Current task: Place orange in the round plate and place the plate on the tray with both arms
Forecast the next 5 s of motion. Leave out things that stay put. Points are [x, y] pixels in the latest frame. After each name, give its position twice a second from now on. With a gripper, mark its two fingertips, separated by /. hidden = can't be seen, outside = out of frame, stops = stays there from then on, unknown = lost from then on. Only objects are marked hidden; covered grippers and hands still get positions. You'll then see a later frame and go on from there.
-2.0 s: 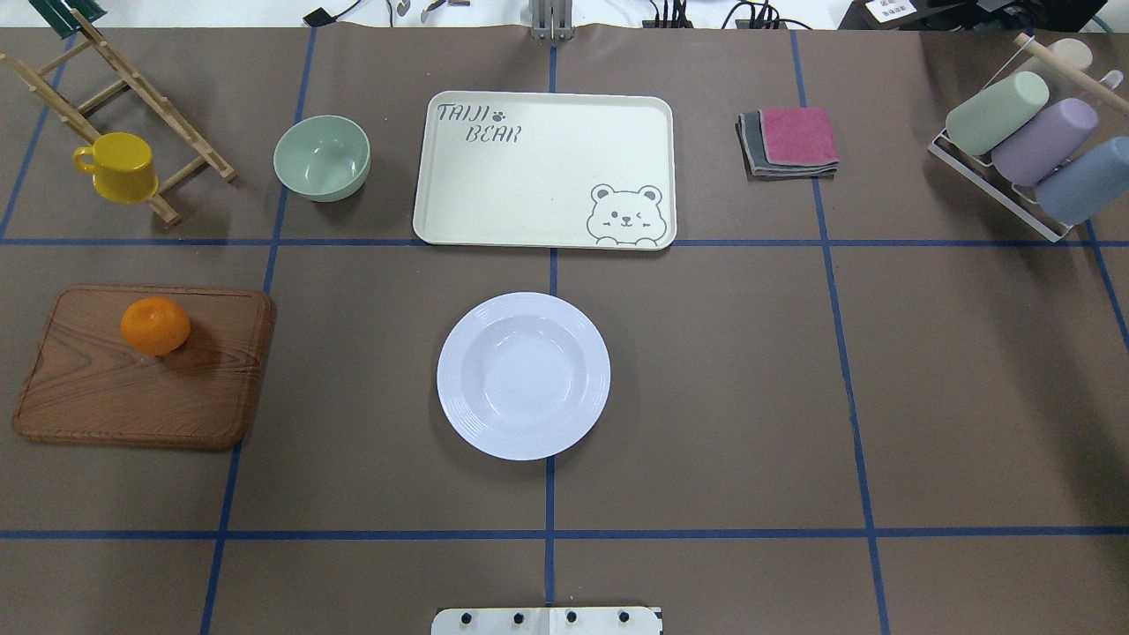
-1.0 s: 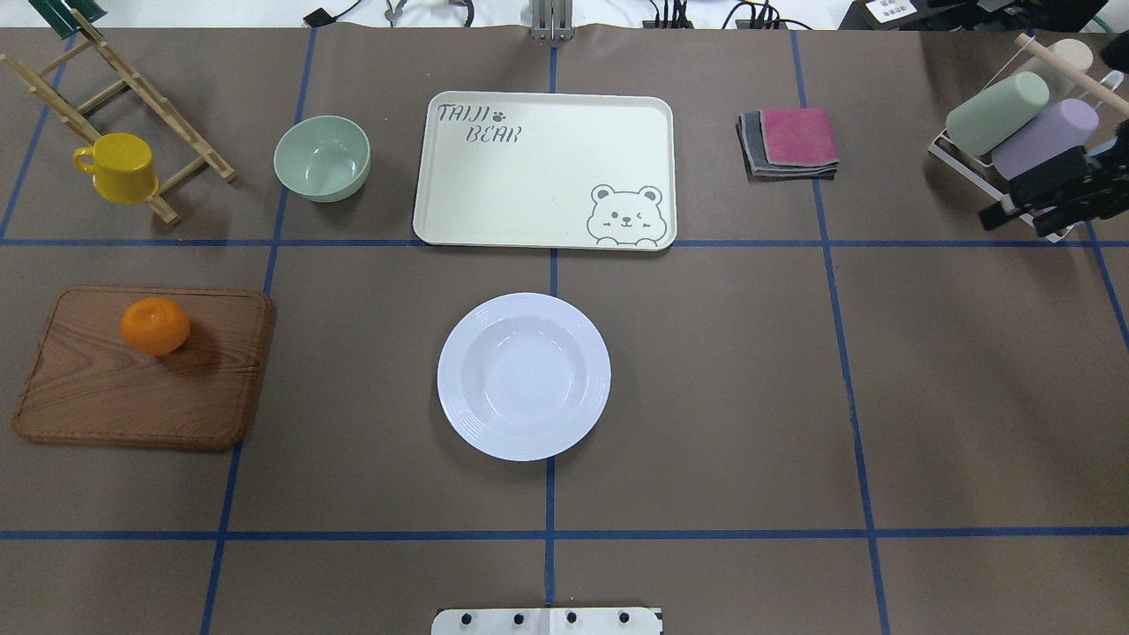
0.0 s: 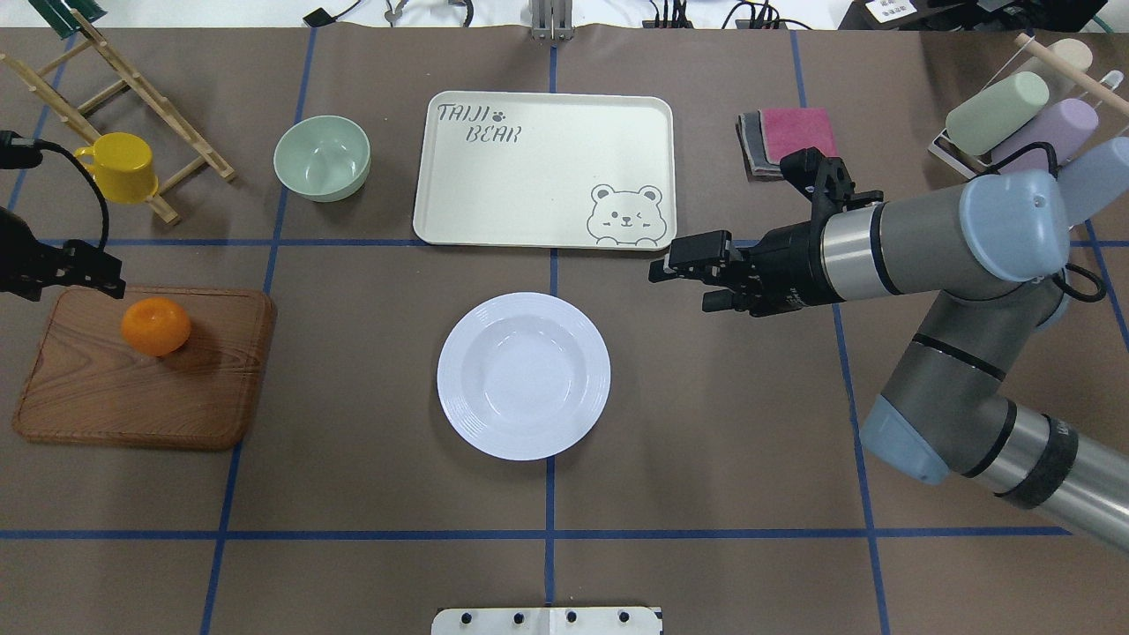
orange: [155, 326] [155, 326] [155, 326] [157, 326] [188, 318] [238, 303] [343, 302] [437, 339] [486, 365] [526, 373] [543, 376]
robot's left gripper: [32, 292]/[110, 290] [87, 293]/[159, 291] [108, 300]/[177, 297] [122, 316]/[190, 312] [130, 323]/[192, 320] [178, 314]/[231, 307] [314, 298]/[368, 283] [420, 344]/[474, 328] [445, 365]/[502, 348] [434, 354]/[501, 335] [428, 348]/[494, 329]
robot's right gripper: [650, 274]/[700, 302] [617, 298]/[668, 324] [606, 306]/[657, 331] [607, 307]/[657, 331] [607, 307]/[657, 331] [608, 290]/[657, 315] [595, 288]/[642, 312] [576, 334]/[624, 353] [582, 359]/[629, 376] [578, 380]/[626, 397] [571, 389]/[618, 405]

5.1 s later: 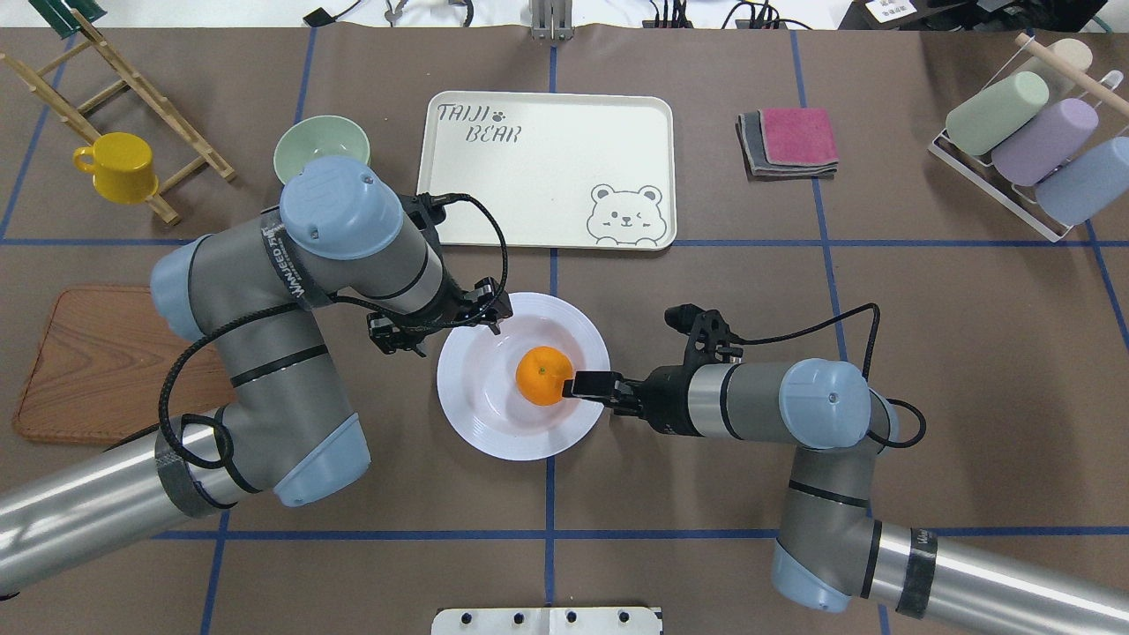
orange: [543, 376] [541, 374] [524, 358] [497, 352] [472, 325] [477, 252] [503, 161] [519, 150] [527, 148] [534, 152] [538, 157]
white round plate: [524, 376] [522, 374] [506, 363] [502, 362] [497, 338] [501, 266] [521, 176] [532, 165] [536, 161] [540, 167] [543, 176]
robot's left gripper: [424, 347]/[491, 328] [417, 346]/[484, 327] [414, 341]/[481, 322] [389, 330]/[458, 315] [341, 304]/[411, 293] [279, 272]/[350, 268] [199, 242]/[269, 250] [181, 235]/[251, 246] [176, 238]/[246, 248] [170, 241]/[241, 251] [136, 229]/[207, 244]
robot's right gripper: [563, 390]/[611, 407] [550, 384]/[594, 401] [556, 361]/[579, 373] [564, 363]/[566, 364] [555, 348]/[557, 349] [559, 273]/[560, 275] [573, 199]/[574, 202] [566, 184]/[567, 186] [568, 184]/[570, 187] [564, 191]/[592, 219] [658, 182]/[718, 203]

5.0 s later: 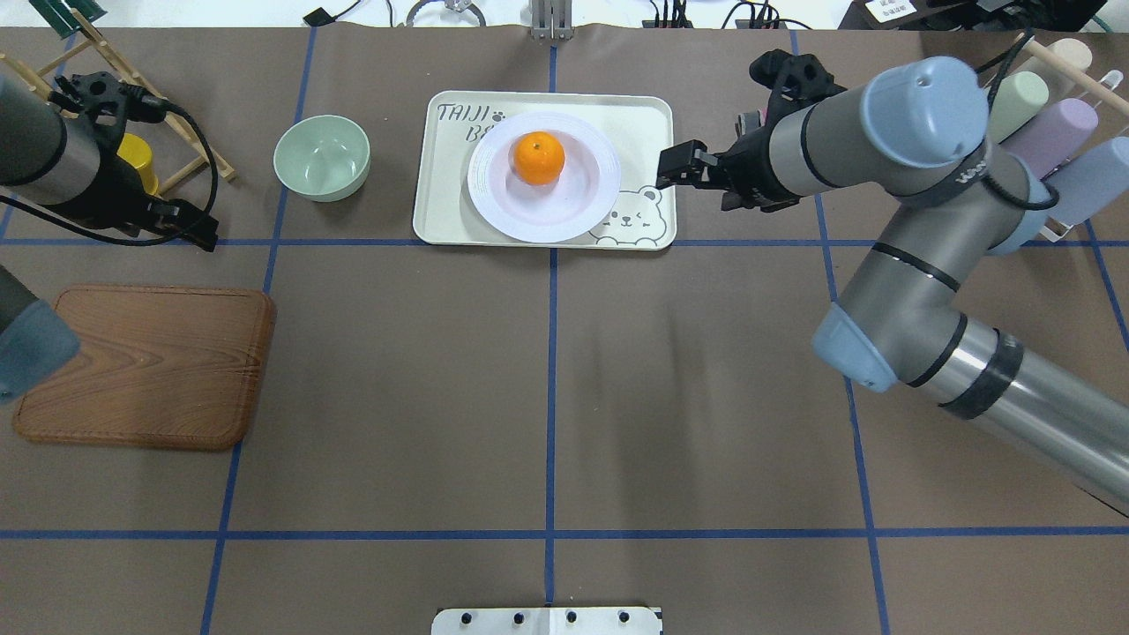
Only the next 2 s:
robot's left gripper: [136, 229]/[207, 244] outside/[34, 224] outside outside outside
robot's right gripper: [658, 182]/[718, 203] [792, 165]/[857, 160] [1007, 192]/[1076, 185] outside outside

